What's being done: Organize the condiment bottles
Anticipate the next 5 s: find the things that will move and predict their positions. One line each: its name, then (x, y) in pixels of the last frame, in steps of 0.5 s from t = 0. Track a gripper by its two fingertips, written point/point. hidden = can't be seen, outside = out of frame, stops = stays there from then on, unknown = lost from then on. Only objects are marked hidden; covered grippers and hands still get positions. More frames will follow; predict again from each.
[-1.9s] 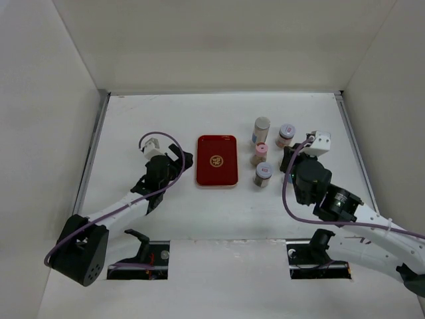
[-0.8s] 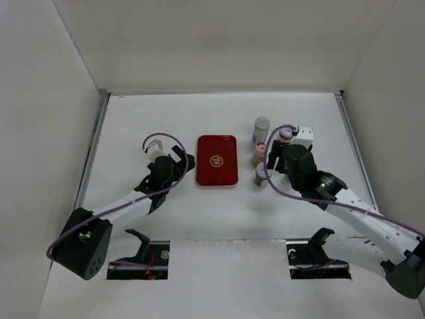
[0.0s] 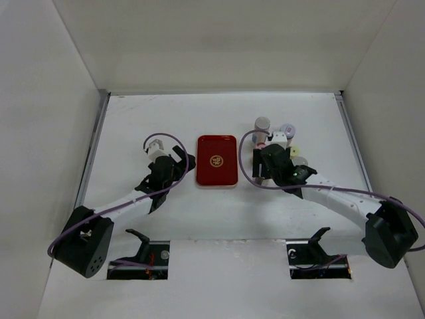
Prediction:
dark jar with pale lid: (263, 175) hidden hidden hidden (207, 141) (207, 141) (207, 141) (207, 141) (207, 141) (207, 141) hidden
orange-label jar with pale lid: (286, 136) (286, 136) (286, 136) (286, 136) (286, 136) (286, 136) (286, 136) (286, 136) (291, 132) hidden (207, 155)
robot's right gripper: (255, 166)/(274, 166) (258, 169)/(274, 168) (219, 136)/(235, 134) (202, 138)/(217, 134) (199, 137)/(215, 133) (251, 95)/(265, 96) (281, 123)/(302, 127) (280, 128)/(296, 131) (292, 116)/(308, 121) (226, 121)/(243, 119) (199, 151)/(213, 147)

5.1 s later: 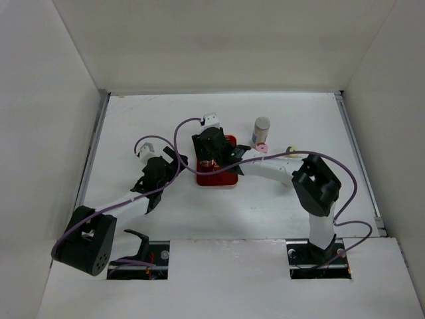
tall white silver-lid bottle: (260, 132) (260, 132) (260, 132) (260, 132) (245, 128) (227, 136) stops
tall blue-banded bottle: (294, 172) (294, 172) (294, 172) (294, 172) (294, 172) (294, 172) (294, 172) (294, 172) (294, 172) (242, 158) (228, 149)
robot's right gripper: (198, 150)/(213, 145) (196, 147)/(213, 141) (252, 104)/(275, 107) (252, 124)/(270, 124) (243, 118)/(259, 117) (221, 130)/(235, 127) (226, 121)/(245, 118) (294, 141)/(318, 150) (291, 158)/(307, 163) (238, 143)/(253, 143) (220, 137)/(235, 135)

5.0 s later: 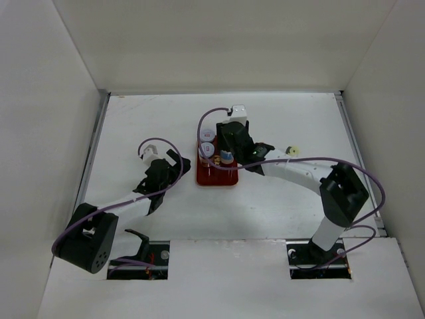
pink-capped shaker: hidden hidden (260, 154) (260, 154) (260, 156) (260, 156) (223, 165) (212, 172) stops
yellow-capped shaker: (289, 159) (289, 159) (289, 159) (289, 159) (289, 159) (289, 159) (289, 159) (289, 159) (289, 159) (289, 159) (257, 159)
robot's right gripper: (220, 137)/(235, 135) (219, 135)/(239, 133) (253, 139)/(275, 142) (254, 139)/(270, 141) (256, 138)/(274, 142) (256, 146)/(268, 148) (221, 154)/(233, 153) (202, 166)/(217, 163) (256, 138)/(278, 142) (285, 148)/(303, 154) (255, 151)/(268, 152)

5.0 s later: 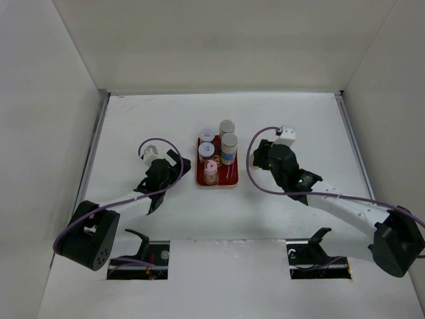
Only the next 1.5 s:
yellow-capped shaker: (258, 158) (227, 170) stops
robot's right gripper: (255, 151)/(268, 152) (223, 163)/(235, 162) (218, 159)/(240, 158) (264, 163)/(285, 169)

